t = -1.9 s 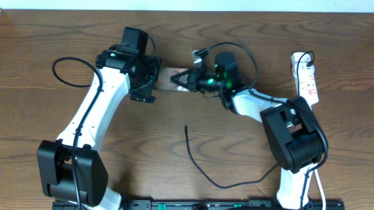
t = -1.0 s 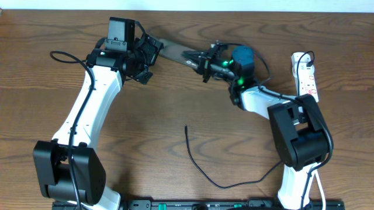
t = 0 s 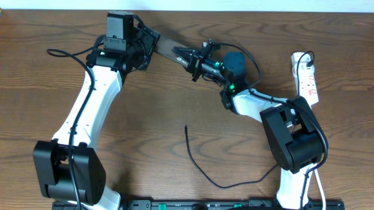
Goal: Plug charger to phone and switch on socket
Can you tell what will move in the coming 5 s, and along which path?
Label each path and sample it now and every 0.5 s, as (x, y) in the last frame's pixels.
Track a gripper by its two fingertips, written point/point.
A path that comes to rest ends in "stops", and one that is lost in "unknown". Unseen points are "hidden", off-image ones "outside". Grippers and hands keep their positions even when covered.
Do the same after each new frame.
robot's left gripper: (150, 52)/(158, 32) (155, 45)/(163, 25) (155, 39)/(162, 21) (155, 39)/(162, 21) (156, 39)/(163, 22) (157, 42)/(163, 25) (154, 40)/(160, 23) (155, 36)/(159, 21) (156, 34)/(159, 23) stops

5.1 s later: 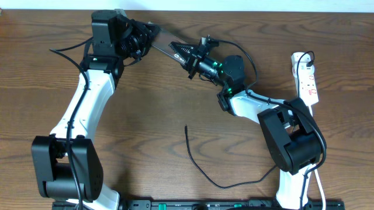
Galaxy smartphone: (168, 44) (168, 43) (168, 43) (169, 44) (159, 43) (117, 41) (111, 49) (112, 51) stops
robot's left gripper: (157, 31)/(159, 26) (158, 29)/(158, 28) (158, 29)/(158, 28) (158, 30)/(159, 29) (148, 28)/(148, 27) (103, 27)/(103, 26) (105, 32)/(105, 31) stops
robot's right gripper: (171, 46)/(171, 46) (172, 44)/(171, 45) (172, 44)/(171, 45) (176, 33)/(167, 55) (175, 33)/(167, 56) (178, 34)/(171, 55) (173, 56)/(178, 72) (179, 73)/(198, 84) (178, 105)/(204, 106) (178, 122)/(205, 120) (177, 133)/(202, 131)

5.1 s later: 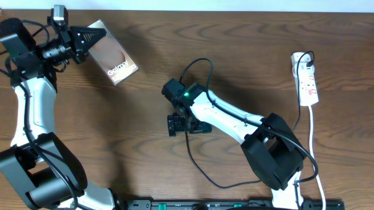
black charger cable: (224, 187) (224, 187) (224, 187) (224, 187) (224, 187) (224, 187) (224, 187) (224, 186) (224, 185) (224, 184) (221, 177)
robot's right gripper: (175, 133)/(200, 131) (178, 134)/(201, 133) (181, 133)/(198, 133) (184, 134)/(195, 134) (188, 134)/(191, 134) (188, 134)/(190, 134) (186, 133)/(190, 133) (186, 132)/(189, 132) (188, 132)/(188, 132) (184, 134)/(184, 134) (168, 128)/(168, 128)

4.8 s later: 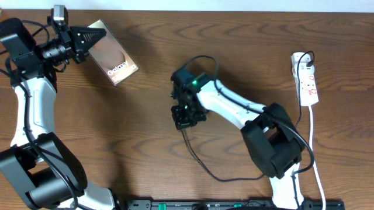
Galaxy smartphone: (112, 52) (112, 52) (112, 52) (120, 53) (122, 53) stops
black charger cable: (223, 180) (217, 172) (213, 167) (209, 157) (206, 149) (205, 147) stops
robot's left gripper: (106, 33)/(105, 32) (106, 33)/(105, 32) (106, 33)/(106, 32) (118, 33)/(118, 33) stops
robot's right gripper: (179, 128)/(179, 128) (163, 119)/(163, 119) (157, 116)/(157, 116) (150, 105)/(150, 105) (145, 95)/(145, 95) (144, 93)/(144, 93) (144, 93)/(144, 93) (144, 92)/(144, 92) (143, 92)/(143, 92) (145, 90)/(145, 90) (143, 88)/(143, 88)

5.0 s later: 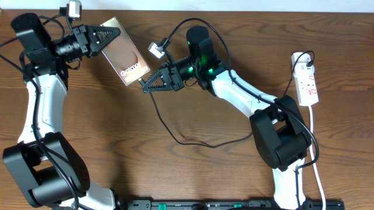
Galaxy smartphone: (123, 51) (122, 50) (125, 52) (127, 53) (113, 57) (102, 79) (106, 105) (110, 113) (111, 115) (114, 118) (116, 120)
black charger cable: (205, 145) (204, 144) (204, 146) (205, 146) (200, 144) (196, 151) (197, 164) (199, 169) (200, 170) (202, 174) (203, 176)
robot's left gripper: (120, 32)/(120, 32) (119, 31)/(119, 31) (120, 31)/(120, 31) (127, 34)/(127, 34) (108, 34)/(108, 34) (92, 70)/(92, 69) (95, 96)/(96, 96) (99, 103)/(100, 102) (102, 107)/(103, 106) (106, 112)/(106, 111) (105, 112)/(106, 111)
robot's right gripper: (143, 88)/(143, 88) (141, 86)/(141, 86) (141, 85)/(141, 85) (139, 82)/(140, 76) (144, 76)/(146, 71) (150, 71)/(151, 67) stops

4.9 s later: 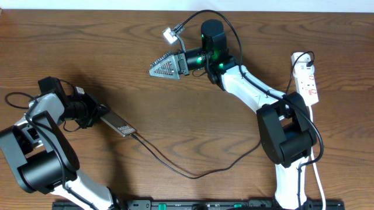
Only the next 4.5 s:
Galaxy smartphone: (116, 120) (117, 120) (118, 120) (119, 120) (120, 120) (121, 118) (123, 116) stops
robot's left gripper: (106, 112)/(106, 111) (105, 113)/(107, 110) (105, 114)/(107, 110) (105, 115)/(108, 111) (105, 116)/(109, 110) (105, 116)/(109, 109) (105, 116)/(110, 109) (100, 119)/(110, 100) (87, 94)/(102, 79) (80, 83)/(101, 73)
robot's right gripper: (151, 72)/(152, 68) (151, 72)/(152, 68) (151, 72)/(152, 68) (151, 72)/(152, 68) (151, 72)/(152, 68) (151, 72)/(152, 68) (151, 72)/(152, 68) (151, 73)/(152, 69) (152, 75)/(155, 73) (170, 77)/(186, 82)

